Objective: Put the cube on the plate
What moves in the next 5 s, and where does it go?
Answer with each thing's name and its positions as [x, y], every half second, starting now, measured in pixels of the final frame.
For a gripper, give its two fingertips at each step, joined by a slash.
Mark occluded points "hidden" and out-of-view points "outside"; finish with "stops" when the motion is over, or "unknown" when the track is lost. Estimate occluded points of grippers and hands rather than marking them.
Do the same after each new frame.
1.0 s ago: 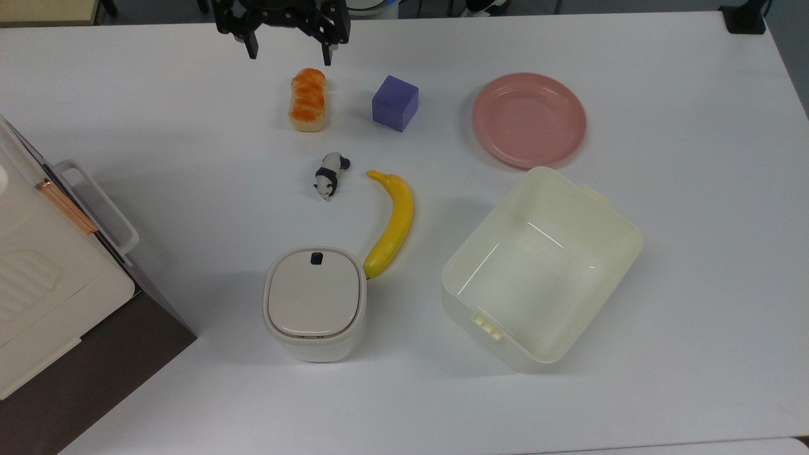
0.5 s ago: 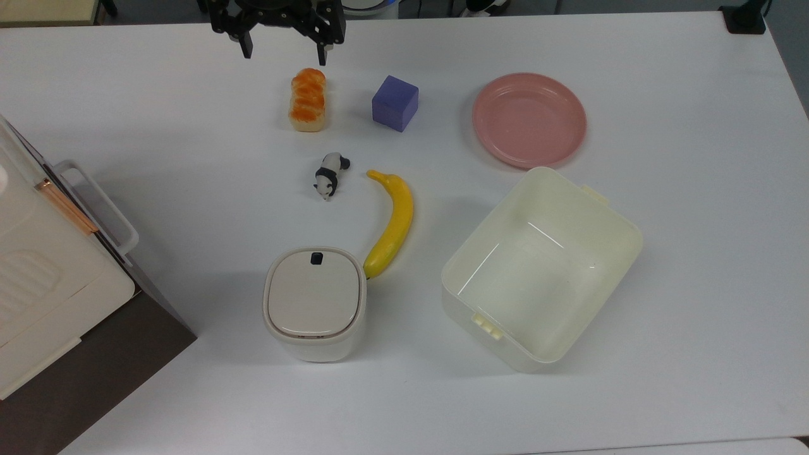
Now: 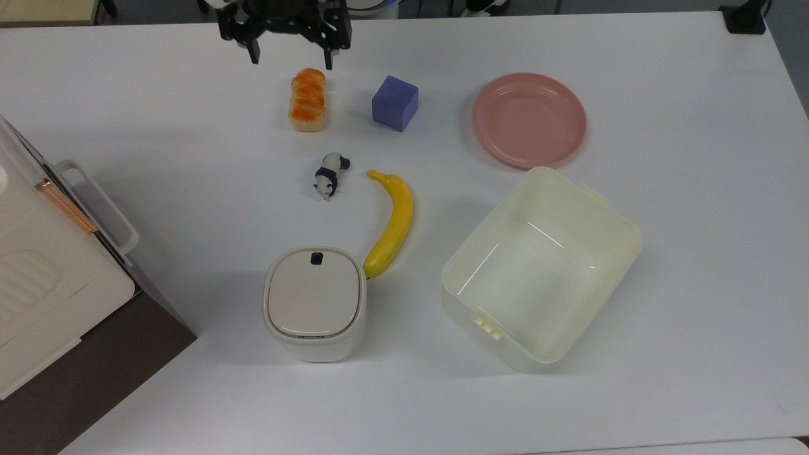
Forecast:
purple cube: [396, 104] [396, 104] [396, 104] [396, 104] [396, 104] [403, 107] [443, 103] [513, 95] [536, 107] [544, 120] [544, 120]
black two-finger gripper: [255, 63]/[329, 70] [292, 82]/[361, 87] [346, 107]/[407, 117] [363, 113]/[420, 122] [368, 108]/[416, 118] [380, 107]/[423, 114] [423, 100]/[463, 104] [493, 94]/[534, 92] [507, 103]/[555, 98] [463, 106]/[523, 103] [367, 88]/[439, 94]

